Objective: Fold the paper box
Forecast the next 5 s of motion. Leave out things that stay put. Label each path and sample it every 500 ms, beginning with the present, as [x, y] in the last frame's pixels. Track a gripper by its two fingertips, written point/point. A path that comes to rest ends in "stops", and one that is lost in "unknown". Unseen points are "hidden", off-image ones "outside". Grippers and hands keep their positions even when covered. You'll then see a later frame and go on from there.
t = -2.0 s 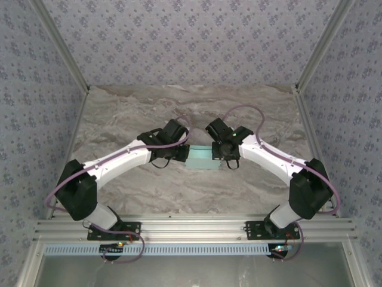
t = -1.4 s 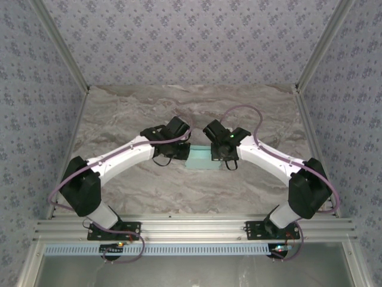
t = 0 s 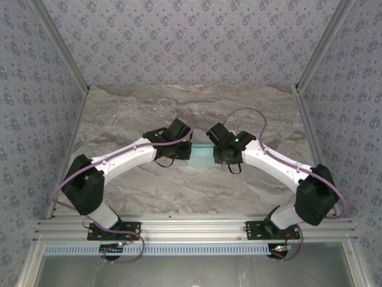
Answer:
robot's left gripper: [186, 154]/[187, 154] [187, 152]/[188, 152] [188, 151]/[189, 151] [189, 151]/[190, 151] [189, 151]/[192, 151] [176, 157]/[187, 158] [175, 142]/[186, 140] [182, 142]/[192, 137] [188, 144]/[194, 141] stops
robot's right gripper: [220, 157]/[228, 158] [224, 154]/[232, 151] [221, 147]/[235, 134] [208, 158]/[214, 138] [206, 159]/[207, 146] [205, 155]/[206, 145] [204, 153]/[206, 143] [204, 153]/[206, 143] [204, 152]/[206, 143] [207, 155]/[211, 143] [221, 141]/[225, 135]

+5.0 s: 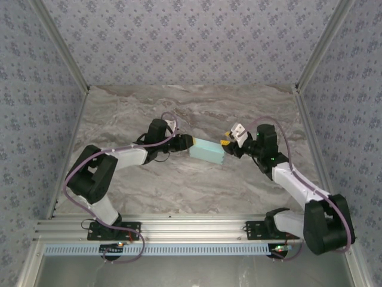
mint green paper box: [207, 151] [208, 150] [209, 150] [209, 149] [209, 149] [209, 149] [209, 149] [209, 149] [209, 148] [207, 151] [200, 171]
robot's left gripper: [189, 144]/[194, 142] [190, 142]/[195, 141] [190, 142]/[195, 141] [190, 142]/[195, 141] [190, 141]/[195, 140] [191, 141]/[197, 139] [191, 141]/[197, 139] [189, 141]/[196, 139] [189, 141]/[196, 140] [186, 144]/[193, 143] [151, 135]/[165, 128]
robot's right gripper: [220, 141]/[225, 135] [219, 145]/[221, 142] [225, 146]/[226, 145] [225, 141]/[226, 140] [223, 147]/[224, 147] [221, 150]/[222, 150] [215, 147]/[217, 146] [217, 148]/[220, 147] [211, 149]/[221, 135] [209, 159]/[213, 148] [205, 176]/[204, 161]

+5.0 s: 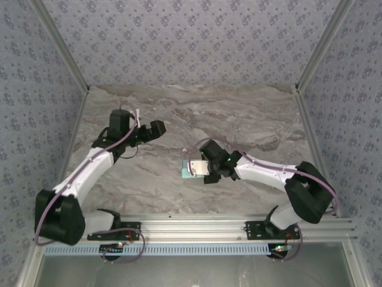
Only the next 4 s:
robot's left gripper: [150, 134]/[165, 128] [112, 134]/[135, 131] [108, 140]/[132, 141] [109, 145]/[129, 142] [111, 137]/[132, 137] stops
robot's right gripper: [205, 177]/[204, 161] [203, 182]/[202, 157] [248, 137]/[271, 131] [256, 146]/[277, 148] [252, 138]/[273, 139] stops

